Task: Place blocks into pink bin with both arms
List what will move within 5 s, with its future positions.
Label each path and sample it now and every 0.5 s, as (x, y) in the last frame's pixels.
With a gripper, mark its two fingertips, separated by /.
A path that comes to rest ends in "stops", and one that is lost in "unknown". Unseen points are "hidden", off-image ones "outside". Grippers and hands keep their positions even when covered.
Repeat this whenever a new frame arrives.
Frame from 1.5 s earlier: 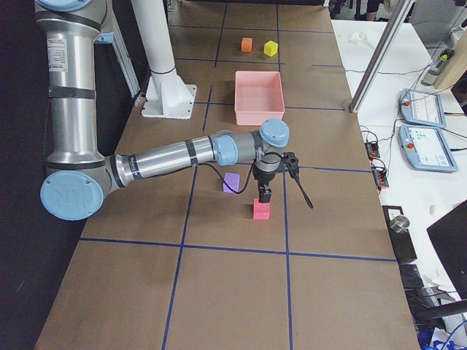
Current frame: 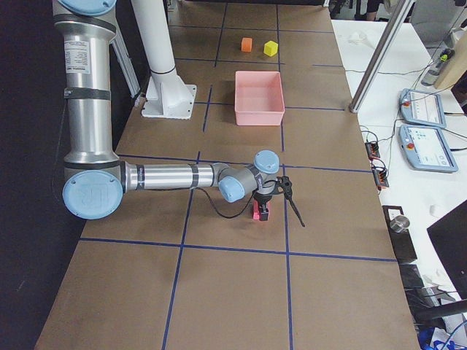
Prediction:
red block: (261, 209) (264, 206) (270, 176) (273, 137) (259, 118) (248, 104) (247, 105) stops
robot's left gripper: outside outside outside outside outside outside/(261, 0) (276, 13)/(269, 18) (280, 31)/(273, 37) (276, 41)/(269, 47) (272, 46)/(266, 51) (273, 48)/(269, 52)
robot's right gripper: (259, 199)/(262, 218) (258, 200)/(262, 216) (270, 176)/(272, 188) (274, 124)/(273, 135) (262, 90)/(260, 99) (252, 80)/(249, 92) (259, 84)/(257, 97) (263, 98)/(263, 112) (263, 109)/(265, 123) (265, 114)/(268, 128) (270, 124)/(274, 140)

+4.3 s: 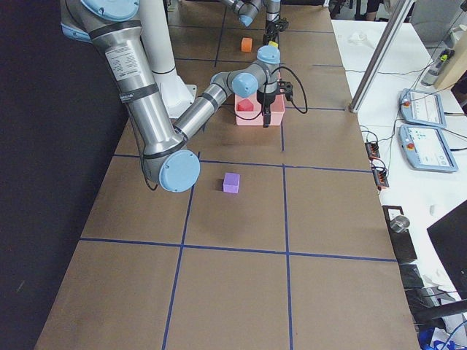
purple block: (231, 182) (231, 182) (231, 182) (231, 182) (231, 182) (231, 182) (231, 182) (232, 181) (233, 175) (239, 158) (250, 128)
yellow block: (272, 47) (275, 45) (277, 43) (275, 48) (259, 74) (252, 87) stops
robot's left gripper: (273, 44)/(267, 50) (271, 48)/(266, 52) (276, 47)/(273, 51) (275, 42)/(273, 46) (259, 57)/(257, 63) (255, 58)/(253, 66) (255, 58)/(253, 66) (255, 58)/(253, 66) (255, 57)/(253, 66) (255, 55)/(251, 63) (260, 44)/(252, 51)
robot's right gripper: (264, 112)/(266, 126) (268, 117)/(272, 132) (269, 139)/(275, 155) (257, 160)/(265, 178) (249, 171)/(256, 189) (246, 166)/(248, 184) (238, 167)/(237, 184) (230, 175)/(230, 191) (228, 178)/(228, 189) (237, 155)/(238, 165) (250, 121)/(250, 130)

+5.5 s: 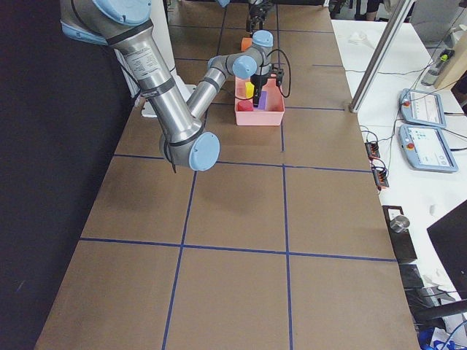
purple block: (260, 100) (260, 91) (263, 97) (266, 104) (267, 107) (267, 107) (267, 107) hidden hidden hidden hidden
robot's left gripper: (261, 30)/(252, 38) (254, 26)/(247, 33) (251, 30)/(249, 37) (251, 35)/(248, 42) (248, 40)/(245, 48) (248, 44)/(246, 49) (254, 45)/(252, 50) (262, 46)/(260, 51) (262, 56)/(262, 61) (261, 62)/(262, 70) (260, 52)/(258, 61)
robot's right gripper: (257, 98)/(256, 107) (259, 88)/(256, 96) (259, 85)/(256, 96) (258, 88)/(254, 99) (257, 91)/(254, 102) (257, 90)/(253, 102) (257, 91)/(255, 103) (263, 101)/(264, 114) (265, 122)/(269, 137) (262, 135)/(268, 151) (257, 153)/(265, 170)

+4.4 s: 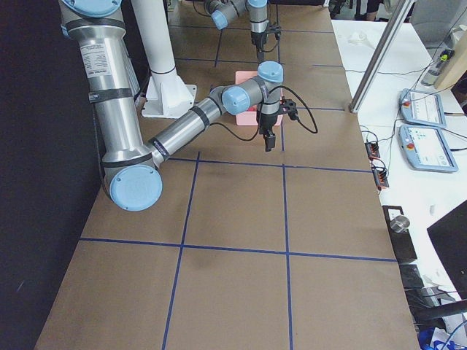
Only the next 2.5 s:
robot's left gripper: (261, 63)/(262, 70) (260, 54)/(258, 63) (264, 33)/(259, 41) (270, 3)/(264, 10) outside outside
robot's right gripper: (262, 134)/(268, 150) (258, 150)/(266, 167) (246, 179)/(256, 199) (225, 203)/(232, 226) (219, 209)/(225, 234) (219, 210)/(224, 235)

